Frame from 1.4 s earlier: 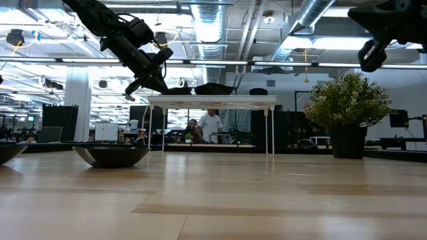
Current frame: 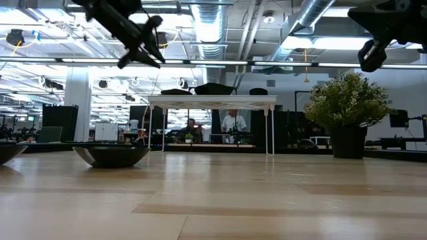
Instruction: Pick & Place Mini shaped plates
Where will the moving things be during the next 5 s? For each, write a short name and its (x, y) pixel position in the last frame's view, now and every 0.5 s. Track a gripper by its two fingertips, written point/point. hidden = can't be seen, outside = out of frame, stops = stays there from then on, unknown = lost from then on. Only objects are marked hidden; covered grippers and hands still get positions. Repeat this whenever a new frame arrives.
small black curved plate: (111, 157) (111, 157) (111, 157) (111, 157) (111, 157) (111, 157) (111, 157) (111, 157) (111, 157) (113, 156) (124, 146)
left black gripper: (160, 68)/(165, 62) (142, 72)/(149, 66) (125, 77)/(134, 70) (108, 85)/(119, 77) (99, 111)/(111, 103) (97, 135)/(109, 127) (95, 141)/(108, 134) (94, 147)/(107, 141) (93, 152)/(106, 149) (94, 156)/(105, 154) (105, 146)/(111, 144)

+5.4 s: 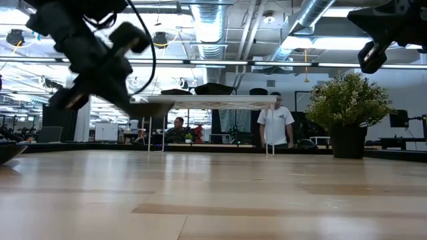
small black curved plate: (147, 110) (164, 72) (169, 56) (172, 63) (175, 71) (176, 85) (176, 87) (176, 87) (177, 88) (176, 91) (176, 92)
left black gripper: (130, 114)/(133, 111) (151, 78)/(154, 74) (158, 62)/(161, 59) (163, 68)/(166, 65) (168, 74)/(170, 72) (169, 89)/(171, 87) (168, 91)/(170, 89) (168, 91)/(171, 89) (169, 91)/(172, 88) (169, 90)/(174, 87) (146, 86)/(153, 80)

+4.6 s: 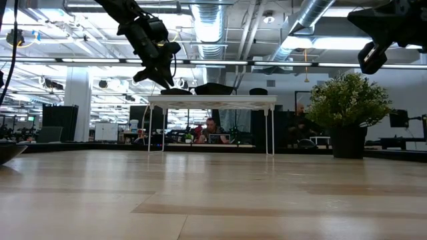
small black curved plate: (1, 155) (1, 155) (1, 155) (1, 155) (1, 155) (1, 155) (1, 155) (1, 155) (2, 155) (3, 155) (13, 155)
left black gripper: (169, 89)/(174, 86) (137, 84)/(146, 78) (104, 79)/(117, 70) (71, 84)/(87, 72) (57, 93)/(77, 80) (46, 109)/(70, 98) (10, 121)/(34, 116) outside outside outside (0, 150)/(3, 146)

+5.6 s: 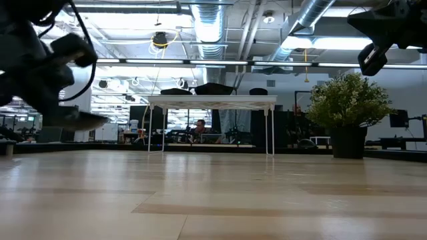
small black curved plate: (77, 121) (135, 77) (170, 57) (184, 57) (185, 59) (184, 60) (183, 61) (176, 75) (176, 83) stops
left black gripper: (53, 119)/(58, 115) (120, 82)/(123, 79) (159, 65)/(161, 62) (174, 64)/(177, 61) (176, 65)/(178, 62) (175, 65)/(178, 63) (174, 66)/(177, 63) (167, 80)/(170, 77) (167, 87)/(169, 84) stops

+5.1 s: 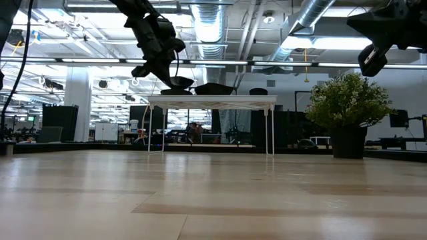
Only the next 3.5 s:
small black curved plate: (179, 83) (177, 86) (174, 91) stops
left black gripper: (170, 87)/(173, 85) (167, 90)/(171, 87) (162, 89)/(167, 85) (159, 79)/(167, 72) (158, 51)/(167, 43) (155, 16)/(157, 7) (146, 8)/(144, 5) (139, 9)/(137, 7)

